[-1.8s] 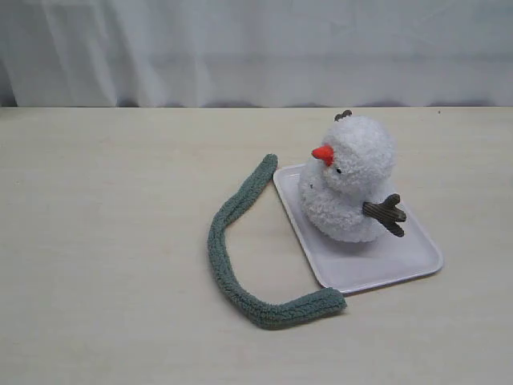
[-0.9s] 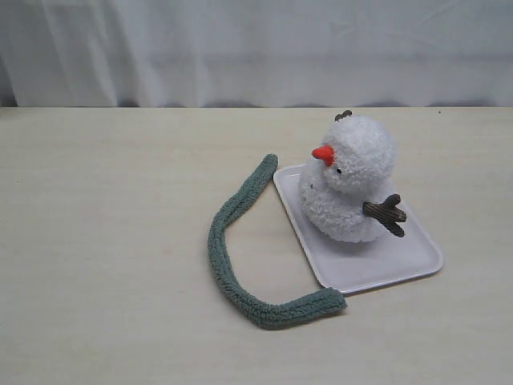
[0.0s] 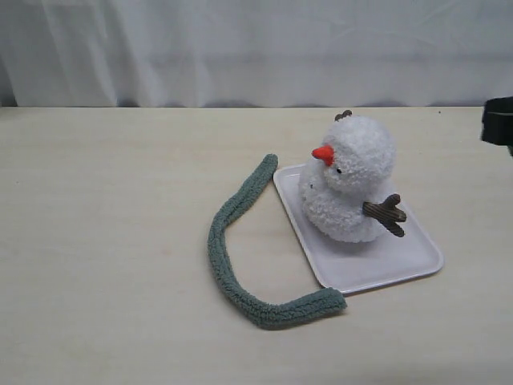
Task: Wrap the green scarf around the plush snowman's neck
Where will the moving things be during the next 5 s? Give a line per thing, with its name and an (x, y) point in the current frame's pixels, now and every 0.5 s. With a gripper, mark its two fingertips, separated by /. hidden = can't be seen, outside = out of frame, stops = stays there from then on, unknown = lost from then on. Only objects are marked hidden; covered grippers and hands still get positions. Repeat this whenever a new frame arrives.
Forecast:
green scarf: (256, 258) (256, 258) (256, 258) (256, 258) (261, 255) (301, 218) (342, 162) (315, 135) (316, 159) (325, 154) (314, 155)
robot's right gripper: (485, 107)/outside (276, 209)/(321, 183) (207, 255)/(251, 231) (192, 269)/(232, 247) (221, 261)/(225, 258) (236, 152)/(239, 150) (329, 115)/(332, 112) (306, 74)/(310, 72) (310, 104)/(313, 101) (336, 93)/(340, 91) (291, 93)/(295, 90)

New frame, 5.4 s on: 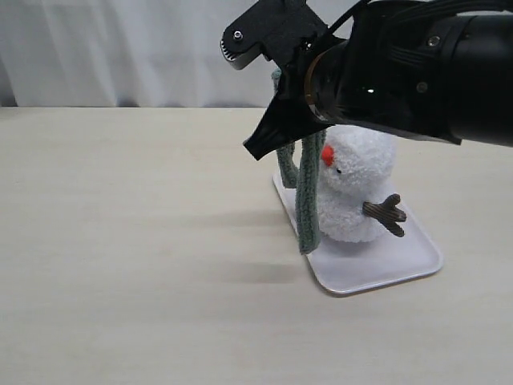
green scarf: (300, 157) (305, 175) (333, 162) (343, 162) (354, 161) (354, 164) (349, 170) (356, 170) (355, 174) (349, 179) (350, 180)
robot's right gripper: (290, 99)/(293, 96) (300, 115)/(303, 112) (371, 108)/(374, 105) (389, 128)/(392, 125) (406, 131)/(410, 128) (401, 145)/(404, 142) (382, 150)/(414, 129) (378, 100)/(384, 98) (361, 116)/(364, 114) (366, 131)/(368, 130) (389, 107)/(407, 98)

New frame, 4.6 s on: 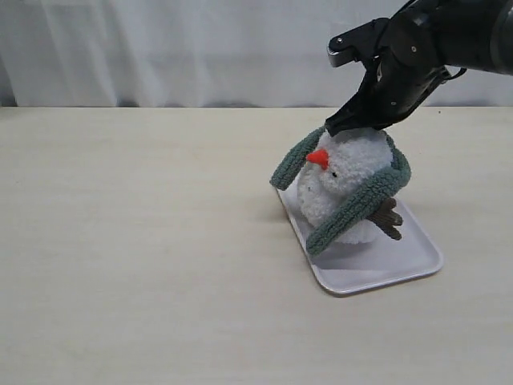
green scarf: (348, 180) (351, 180) (351, 180) (347, 183) (345, 184) (346, 184) (348, 185) (345, 186) (321, 194) (307, 204) (305, 207)
white plush snowman: (346, 185) (349, 181) (349, 181) (347, 182) (347, 181) (347, 180) (348, 181) (346, 182) (323, 184) (309, 192) (307, 195)
white rectangular tray: (358, 228) (358, 228) (358, 228) (358, 228) (358, 228) (358, 228) (358, 228) (355, 229) (328, 233) (310, 238) (306, 240)
robot's right gripper: (368, 125)/(371, 124) (388, 119)/(406, 110) (394, 184)/(396, 183) (380, 196)/(382, 195) (388, 184)/(391, 182) (453, 191)/(492, 184) (431, 258)/(465, 261) (433, 254)/(443, 254) (414, 228)/(420, 225) (384, 211)/(385, 209) (404, 159)/(411, 155)

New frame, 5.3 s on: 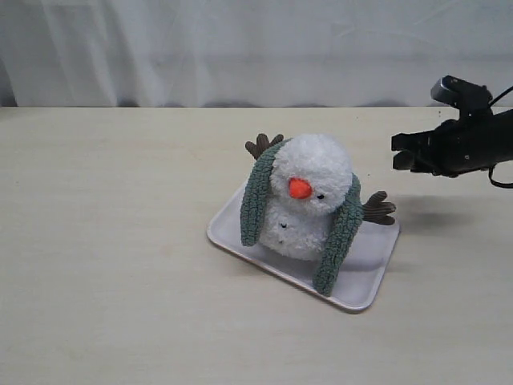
green scarf: (305, 207) (305, 207) (305, 207) (308, 206) (306, 205) (308, 215) stops
white plush snowman: (307, 195) (307, 195) (305, 194) (309, 193) (306, 192) (305, 210) stops
white rectangular tray: (306, 240) (306, 240) (306, 240) (306, 240) (304, 239) (303, 251) stops
robot's right gripper: (394, 162)/(412, 166) (408, 244)/(430, 253) (374, 250)/(395, 259) (386, 252)/(408, 260) (371, 247)/(392, 257) (376, 248)/(383, 250) (382, 225)/(385, 226) (373, 213)/(376, 214) (413, 106)/(433, 109) (355, 59)/(374, 50) (378, 53)/(382, 50)

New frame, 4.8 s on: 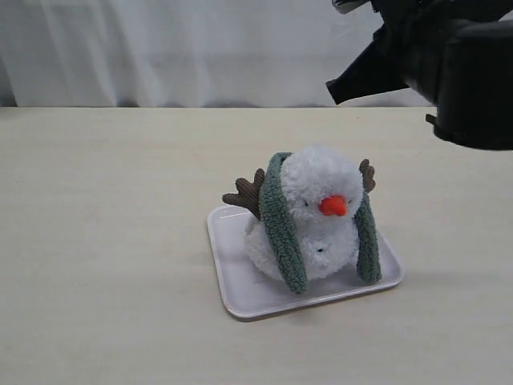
green scarf: (311, 213) (311, 213) (311, 213) (314, 221) (316, 226) (312, 220) (311, 219) (312, 221) (315, 223) (317, 226) (324, 232)
robot's right gripper: (390, 41)/(394, 39) (250, 76)/(254, 74) (232, 130)/(235, 129) (274, 160)/(277, 159) (276, 177)/(278, 176) (282, 166)/(299, 156) (276, 247)/(305, 232) (263, 255)/(291, 240) (279, 257)/(282, 255) (300, 258)/(302, 255) (330, 271)/(333, 269)

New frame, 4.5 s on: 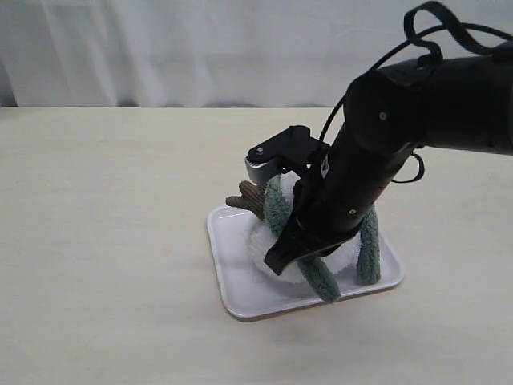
green scarf: (317, 226) (324, 232) (331, 238) (334, 242) (335, 243) (335, 243) (328, 236) (328, 236) (327, 236) (325, 241) (323, 250)
robot's right gripper: (300, 258)/(302, 255) (330, 271)/(333, 269) (335, 283)/(337, 281) (340, 291)/(342, 289) (341, 292)/(343, 290) (341, 299)/(348, 289) (342, 279)/(363, 253) (391, 237)/(422, 219) (362, 238)/(388, 223) (364, 256)/(367, 255) (367, 272)/(369, 271)

